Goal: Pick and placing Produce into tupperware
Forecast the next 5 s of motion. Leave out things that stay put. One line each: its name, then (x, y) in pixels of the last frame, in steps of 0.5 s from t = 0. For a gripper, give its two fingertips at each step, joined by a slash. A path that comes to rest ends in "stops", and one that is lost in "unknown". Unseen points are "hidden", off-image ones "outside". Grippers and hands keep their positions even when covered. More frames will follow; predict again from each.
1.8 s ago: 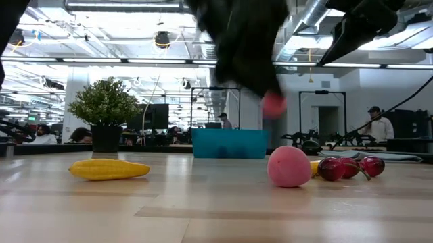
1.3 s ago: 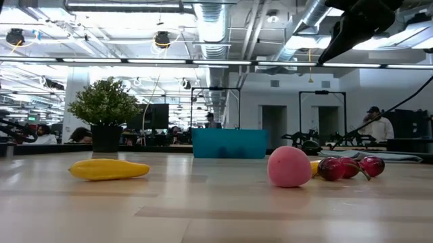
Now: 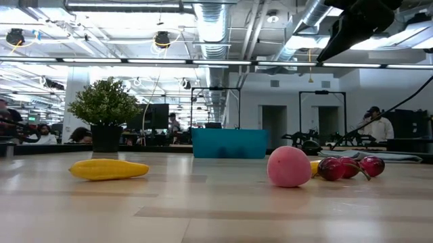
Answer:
pink toy peach: hidden hidden hidden hidden hidden hidden hidden hidden (240, 63) (241, 95) (241, 125)
robot's left gripper: outside outside outside outside outside outside outside outside (235, 54)/(244, 52) (238, 96)/(247, 95) (240, 126)/(249, 125)

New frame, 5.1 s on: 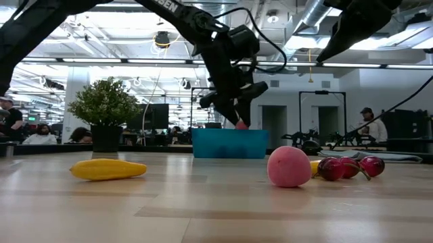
robot's left gripper: (240, 127)/(248, 126) (238, 130)/(246, 130) (240, 143)/(249, 143) (239, 142)/(250, 143) (248, 112)/(259, 110) (256, 58)/(270, 49) (289, 42)/(309, 23) (271, 101)/(293, 92) (285, 127)/(310, 123) (292, 163)/(320, 166) (288, 175)/(313, 182)

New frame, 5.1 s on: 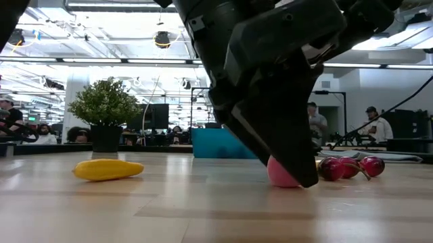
pink toy peach: (289, 167) (290, 162) (316, 127) (348, 84) hidden hidden hidden hidden hidden hidden hidden
robot's left gripper: (288, 175)/(311, 182) (292, 174)/(306, 177) (323, 134)/(344, 129) (369, 63)/(402, 39) outside outside outside outside outside outside outside

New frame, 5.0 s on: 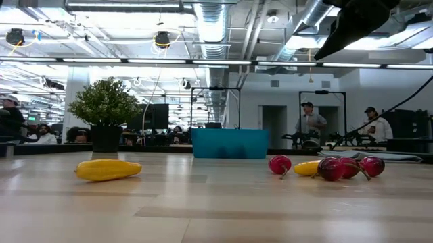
pink toy peach: hidden hidden hidden hidden (270, 3) (243, 86) (239, 123) (238, 126) hidden hidden hidden
robot's left gripper: outside outside outside outside (268, 14)/(281, 6) (241, 92)/(250, 90) (237, 129)/(246, 128) (235, 132)/(244, 131) (237, 149)/(246, 148) (237, 149)/(249, 147) (236, 149)/(252, 147)

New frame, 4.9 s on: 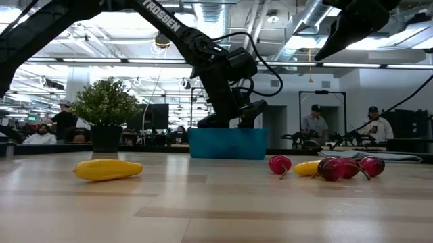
robot's left gripper: (236, 149)/(252, 147) (235, 144)/(251, 142) (234, 131)/(249, 127) (233, 105)/(248, 101) (241, 101)/(257, 96) (253, 90)/(274, 81) (236, 84)/(262, 71) (217, 88)/(244, 74) (192, 89)/(218, 77) (147, 78)/(170, 67) (132, 83)/(153, 75)

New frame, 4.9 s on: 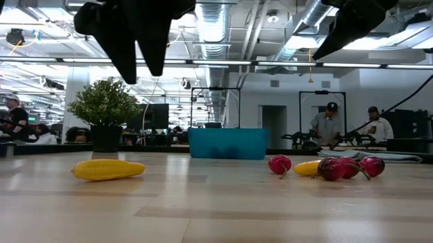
yellow toy corn: (108, 169) (108, 169) (108, 169) (108, 169) (108, 169) (108, 169) (107, 169) (106, 169) (168, 103) (247, 21) hidden
robot's left gripper: (133, 83)/(155, 75) (124, 83)/(144, 77) (123, 84)/(142, 78) (114, 132)/(135, 128) (106, 131)/(128, 127) (102, 155)/(125, 155) (90, 177)/(111, 182) (89, 178)/(96, 181) (107, 173)/(112, 174) (235, 51)/(241, 46) outside

